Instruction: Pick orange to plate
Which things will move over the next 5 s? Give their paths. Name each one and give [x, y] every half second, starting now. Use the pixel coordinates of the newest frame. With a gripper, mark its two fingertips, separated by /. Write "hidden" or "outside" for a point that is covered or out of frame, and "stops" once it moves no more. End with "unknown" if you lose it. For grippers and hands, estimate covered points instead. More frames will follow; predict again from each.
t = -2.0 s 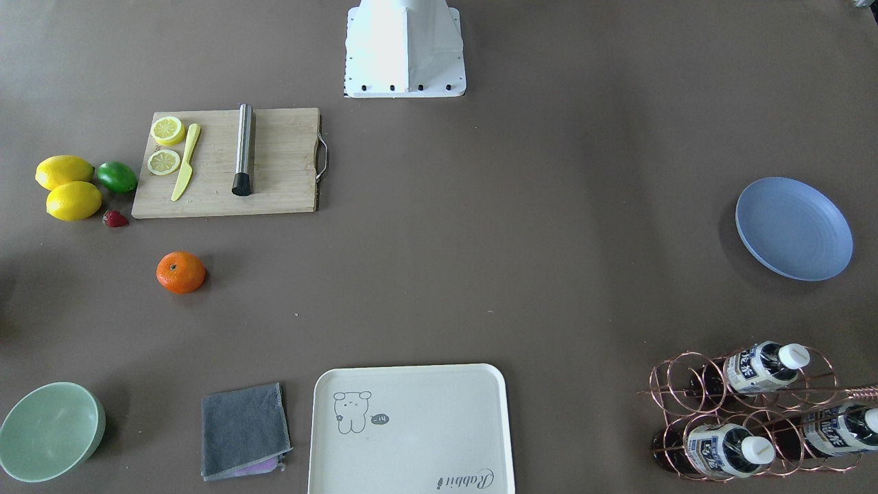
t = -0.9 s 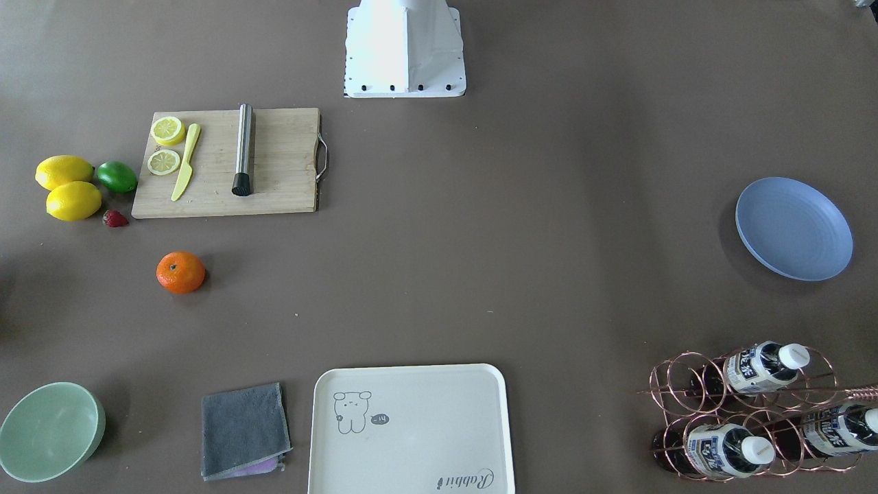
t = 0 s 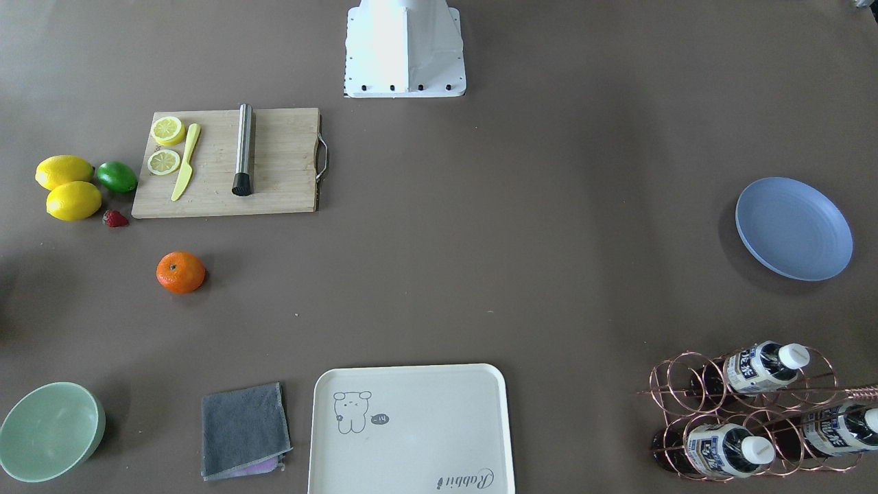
blue plate: [794, 229] [794, 229] [794, 229] [794, 229] [794, 229] [794, 229] [781, 225] [709, 230] [621, 235] [520, 239] [419, 243]
right gripper: outside outside outside [851, 207]/[866, 214] [844, 216]/[854, 222] [837, 226]/[843, 230] [829, 225]/[834, 229] [760, 223]/[765, 227] [674, 224]/[679, 228] [574, 226]/[579, 230] [475, 229]/[479, 233]

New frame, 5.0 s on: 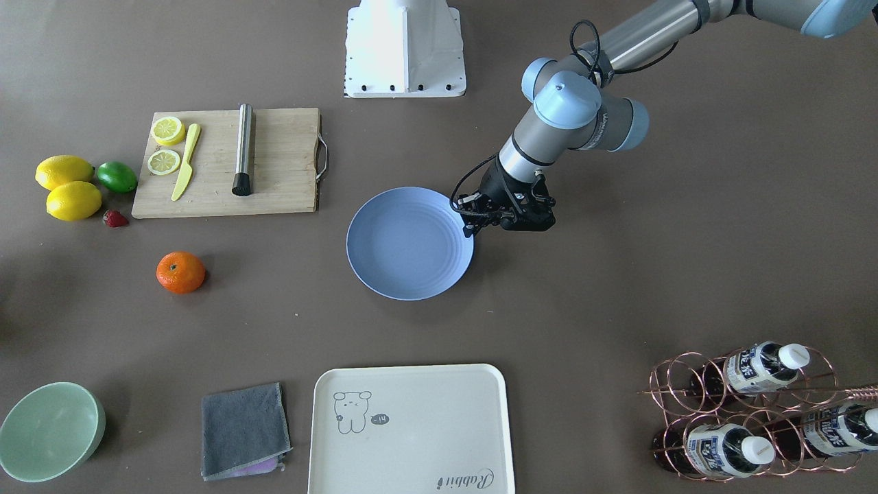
orange: [181, 272] [181, 272] [181, 272] [181, 272] [181, 272] [185, 272] [189, 272] [222, 266] [301, 252] [376, 240] [413, 236]
left gripper: outside outside [93, 263]/[26, 270] [147, 270]/[86, 274] [203, 277]/[146, 278] [208, 275]/[157, 277] [213, 272]/[166, 275] [244, 265]/[201, 269] [323, 251]/[281, 255] [398, 242]/[356, 242] [435, 238]/[392, 237]
right gripper: [466, 229]/[471, 233] [493, 232]/[516, 235] [538, 236]/[586, 237] [699, 204]/[728, 208] [861, 171]/[872, 178] outside outside outside outside outside outside

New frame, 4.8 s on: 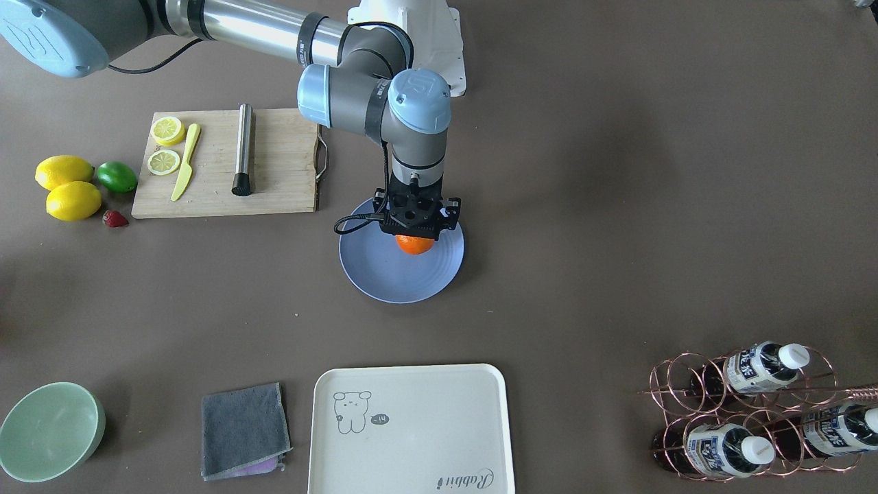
left gripper: [436, 237]/[394, 236] [434, 239]/[391, 238] [435, 240]/[386, 238] [372, 248]/[310, 249] [202, 267]/[133, 277] [99, 279]/[26, 294] outside outside outside outside outside

